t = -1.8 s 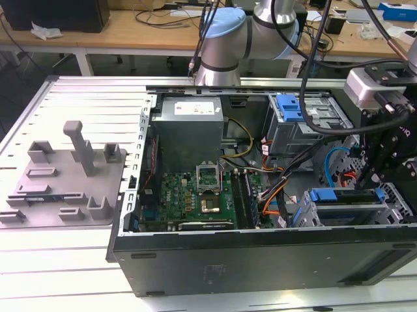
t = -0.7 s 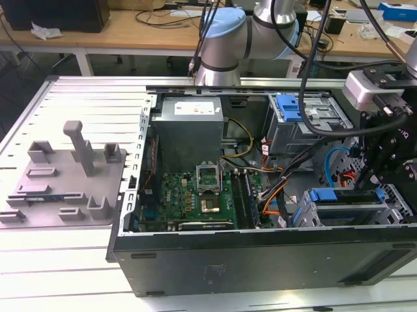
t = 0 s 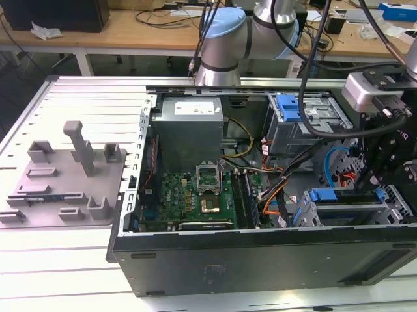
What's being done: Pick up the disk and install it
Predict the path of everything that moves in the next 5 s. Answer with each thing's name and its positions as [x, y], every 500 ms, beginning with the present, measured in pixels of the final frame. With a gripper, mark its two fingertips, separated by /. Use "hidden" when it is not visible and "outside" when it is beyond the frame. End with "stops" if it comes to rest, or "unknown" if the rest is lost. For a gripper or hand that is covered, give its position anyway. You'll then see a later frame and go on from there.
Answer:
gripper: [366, 180]/[368, 184] [365, 181]/[368, 184] [365, 181]/[367, 185] [364, 182]/[367, 186] [364, 183]/[366, 187] [364, 184]/[366, 187] [367, 176]/[371, 183] [371, 169]/[376, 177] [375, 163]/[380, 171] stops

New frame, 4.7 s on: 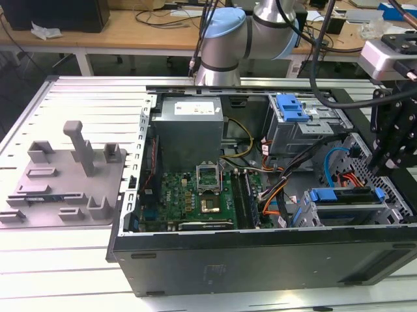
gripper: [377, 162]/[383, 169] [377, 162]/[383, 169] [378, 161]/[383, 169] [375, 157]/[380, 163] [380, 154]/[386, 160] [378, 149]/[387, 159] [377, 147]/[389, 158] [376, 142]/[389, 150] [361, 142]/[373, 149] [356, 140]/[367, 147] [353, 142]/[365, 148]

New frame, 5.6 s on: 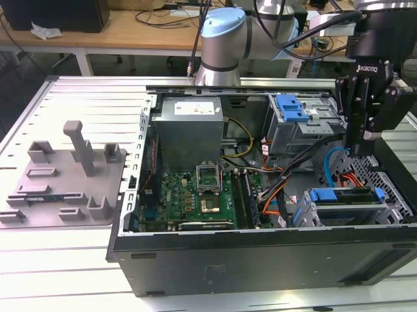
gripper: [353, 144]/[365, 150] [352, 145]/[364, 151] [353, 145]/[364, 152] [361, 148]/[367, 150] [361, 149]/[367, 152] [360, 150]/[366, 153] [360, 150]/[366, 153] [359, 150]/[364, 153] [358, 151]/[362, 153] [358, 151]/[361, 153] [355, 153]/[358, 155]

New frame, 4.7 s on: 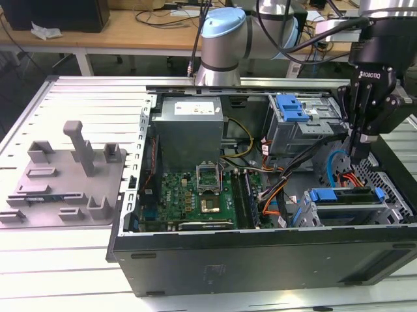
gripper: [357, 151]/[360, 153] [356, 156]/[359, 157] [356, 158]/[358, 160] [355, 160]/[358, 163] [356, 164]/[359, 166] [357, 165]/[359, 168] [357, 168]/[359, 171] [355, 170]/[357, 173] stops

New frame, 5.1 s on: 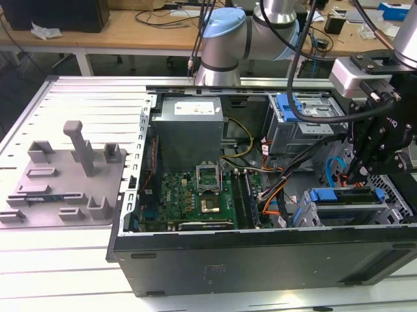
gripper: [355, 172]/[357, 175] [356, 175]/[358, 178] [355, 177]/[357, 180] [354, 180]/[356, 183] [354, 181]/[356, 185] [353, 183]/[355, 186] [352, 183]/[354, 187] [354, 177]/[358, 184] [356, 170]/[361, 177] [359, 167]/[359, 167] [359, 167]/[360, 167]

